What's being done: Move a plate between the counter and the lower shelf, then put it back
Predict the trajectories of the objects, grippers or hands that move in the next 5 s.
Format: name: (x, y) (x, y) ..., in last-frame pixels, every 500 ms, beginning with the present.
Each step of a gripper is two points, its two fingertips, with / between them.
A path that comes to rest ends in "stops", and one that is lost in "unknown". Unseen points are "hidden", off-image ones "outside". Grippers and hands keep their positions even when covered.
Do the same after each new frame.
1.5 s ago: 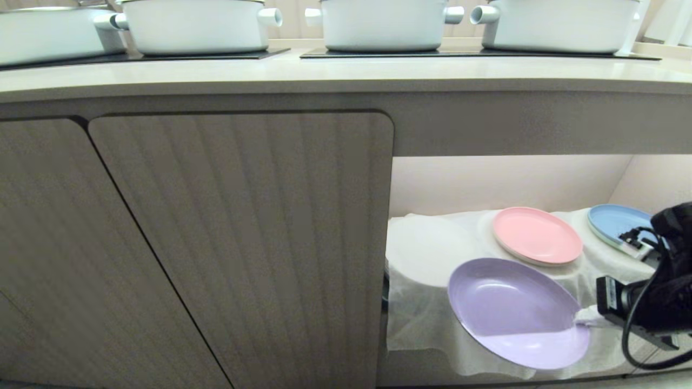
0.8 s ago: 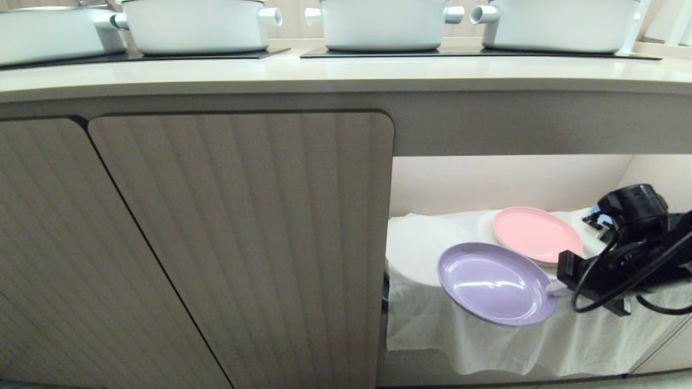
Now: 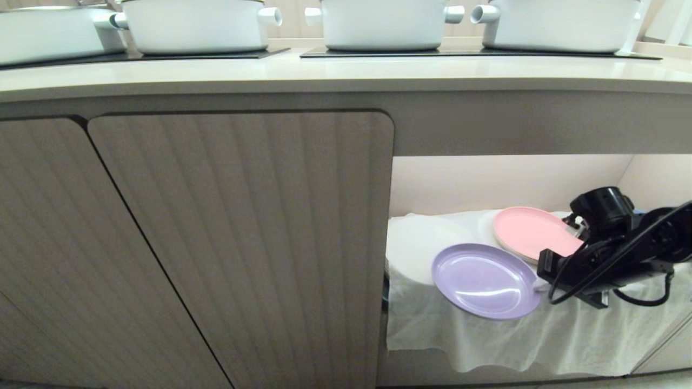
purple plate: (488, 281) (483, 272) (479, 264) (466, 258) (451, 255) (440, 251) (435, 249) stops
robot's right gripper: (537, 291)/(539, 292) (532, 286)/(535, 288) (528, 277)/(530, 278) (513, 265)/(516, 266) (493, 261)/(495, 262) (479, 256)/(482, 257) (475, 260)/(477, 261) (472, 255)/(474, 256) stops

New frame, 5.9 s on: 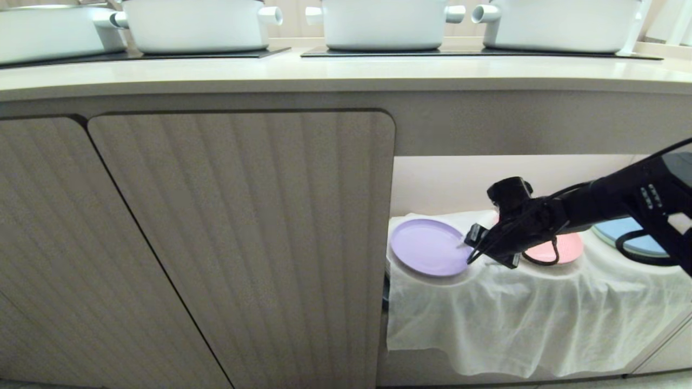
robot's right gripper: (460, 249)/(488, 264) (458, 245)/(492, 264) (459, 245)/(496, 265) (464, 256)/(506, 274) (473, 266)/(518, 283) (484, 275)/(523, 286) (528, 312)/(530, 312) (563, 327)/(565, 327) (619, 325)/(621, 325) (666, 325)/(668, 324) outside

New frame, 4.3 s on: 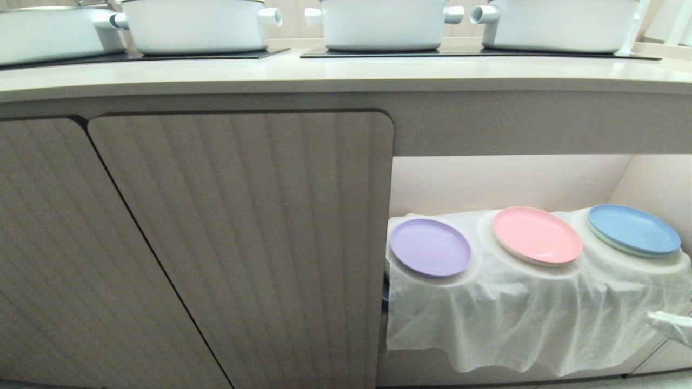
purple plate: (430, 247) (430, 247) (430, 247) (430, 247) (430, 247) (430, 247) (430, 247) (431, 248) (426, 249) (414, 248) (413, 247)
robot's right gripper: (654, 324)/(656, 323) outside outside outside outside stops

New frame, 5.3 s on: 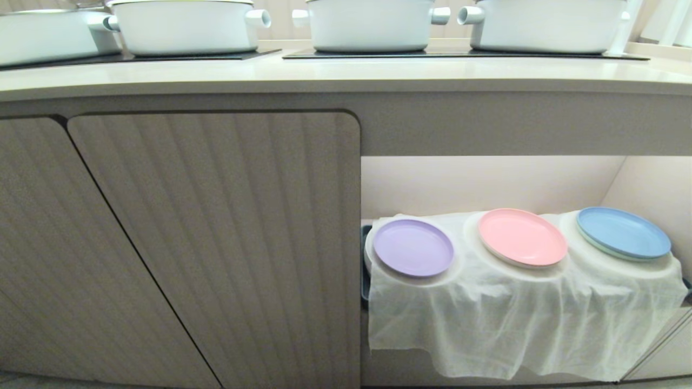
robot's right gripper: outside outside outside (649, 355)/(650, 352) (541, 319)/(541, 316) (497, 295)/(498, 294) (485, 282)/(486, 282) (469, 272)/(470, 272) (464, 268)/(465, 268) (462, 262)/(464, 262) (454, 253)/(471, 256)

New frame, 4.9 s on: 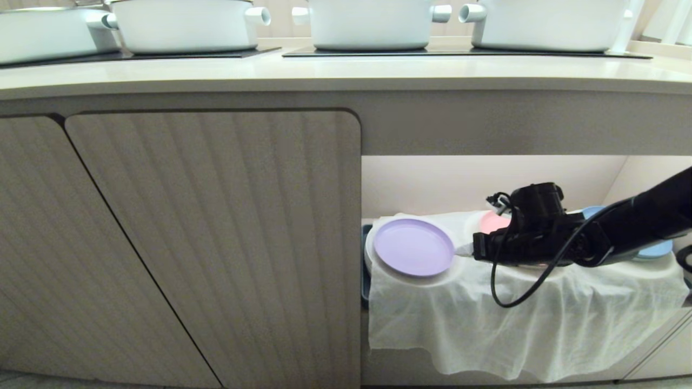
robot's right gripper: (456, 254)/(469, 257) (447, 249)/(472, 253) (442, 248)/(472, 251) (434, 246)/(465, 249) (425, 245)/(458, 247) (424, 241)/(457, 242) (423, 244)/(456, 245) (423, 246)/(456, 247) stops

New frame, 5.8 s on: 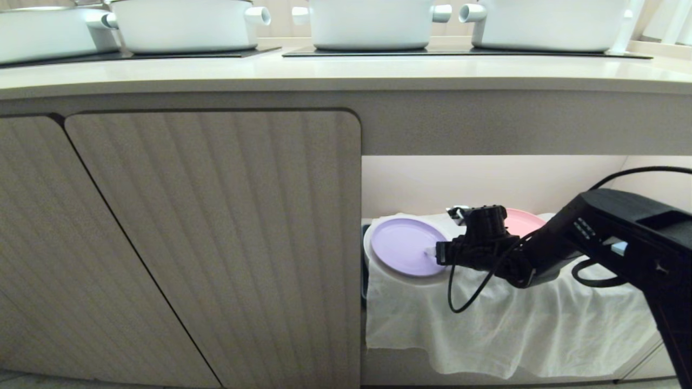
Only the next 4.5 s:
purple plate: (411, 247) (409, 249) (407, 251) (413, 251) (422, 253) (434, 259) (436, 264) (440, 269) (449, 274) (455, 278)
robot's right gripper: (425, 252)/(444, 252) (432, 251)/(436, 251) (434, 249)/(438, 249) (444, 237)/(446, 237) (454, 239)/(456, 239) (468, 248)/(470, 248) (472, 253)/(474, 253) (474, 257)/(476, 258) (481, 259)/(483, 259) (494, 268)/(496, 268)

